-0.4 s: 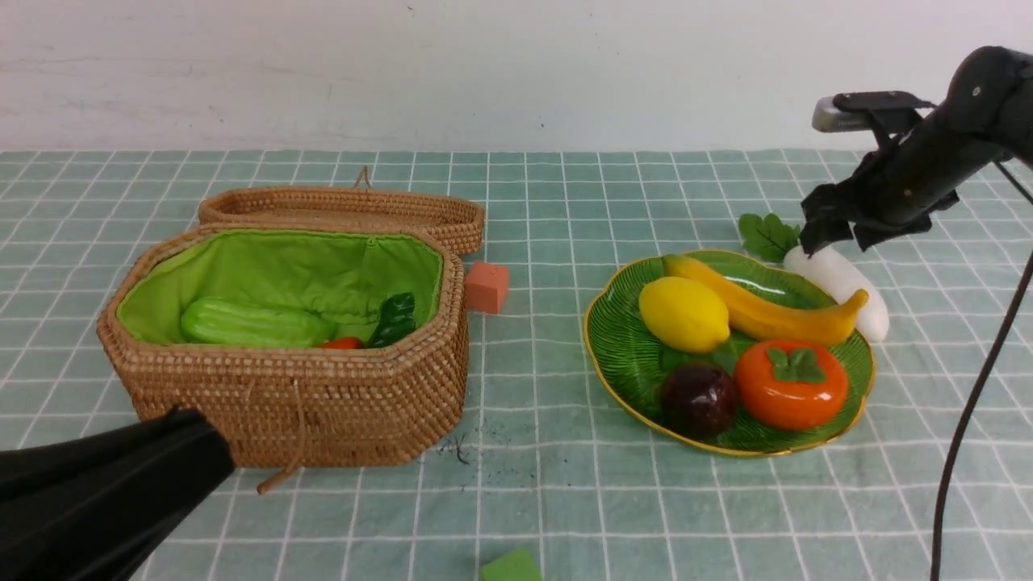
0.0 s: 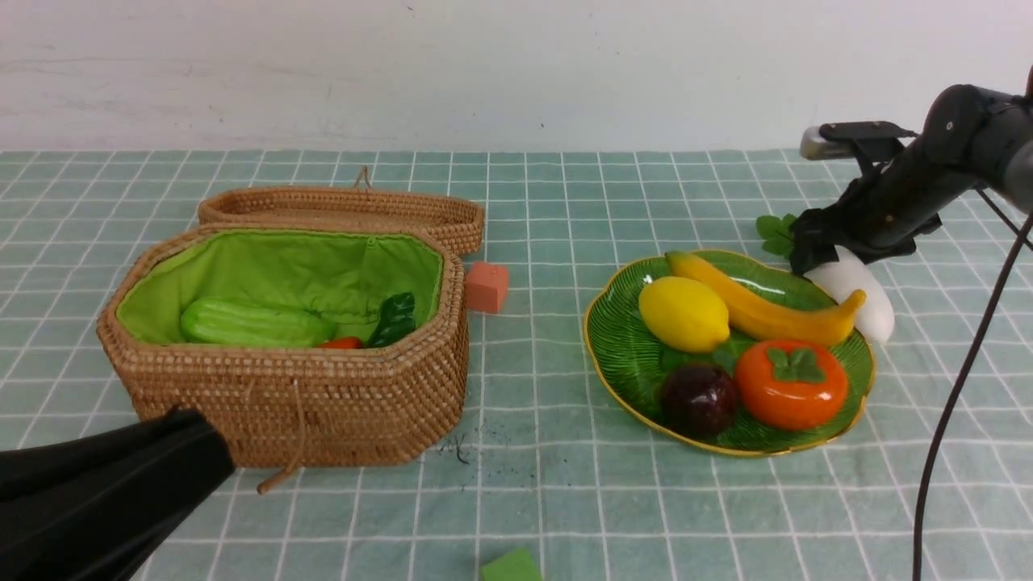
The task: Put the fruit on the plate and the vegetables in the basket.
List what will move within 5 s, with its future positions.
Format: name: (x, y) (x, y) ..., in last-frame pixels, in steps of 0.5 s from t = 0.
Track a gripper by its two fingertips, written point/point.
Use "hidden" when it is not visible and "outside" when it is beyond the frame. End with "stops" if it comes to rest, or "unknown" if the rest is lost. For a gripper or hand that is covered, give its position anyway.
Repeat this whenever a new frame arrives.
white radish with green leaves: (841, 286) (710, 218) (579, 150) (395, 161) (325, 267) (349, 303) stops
robot's left gripper: (216, 439)/(223, 448) (237, 468)/(245, 478) (220, 500)/(223, 502) (66, 425)/(66, 425) (69, 422)/(70, 422) outside outside outside outside stops
robot's right gripper: (795, 266)/(844, 261) (796, 273)/(841, 268) (759, 106)/(805, 99) (258, 141)/(301, 98) (231, 235)/(283, 172) (506, 129)/(528, 116) (800, 333)/(801, 333) (963, 528)/(966, 526) (1031, 446)/outside outside outside

